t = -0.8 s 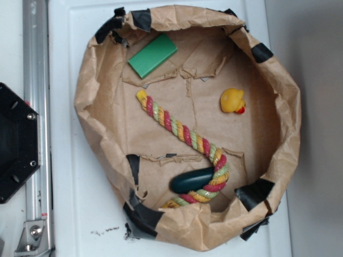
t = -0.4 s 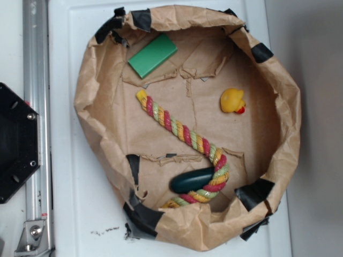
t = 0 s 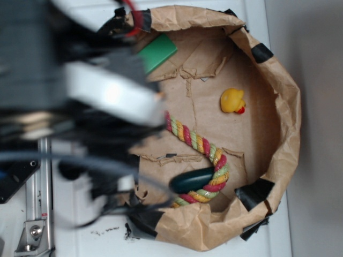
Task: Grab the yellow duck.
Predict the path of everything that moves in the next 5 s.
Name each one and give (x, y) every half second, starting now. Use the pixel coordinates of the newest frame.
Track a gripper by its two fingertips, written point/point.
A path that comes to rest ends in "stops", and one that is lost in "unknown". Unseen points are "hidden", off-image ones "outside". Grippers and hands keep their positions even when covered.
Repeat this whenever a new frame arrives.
black robot gripper: (118, 145)/(118, 94) (205, 121)/(205, 70) (254, 108)/(254, 57) (234, 109)/(233, 59) (167, 106)/(161, 62) (200, 112)/(199, 68) (222, 116)/(225, 75) (228, 116)/(233, 78) (211, 108)/(218, 69) (206, 108)/(213, 68) (215, 113)/(223, 74)

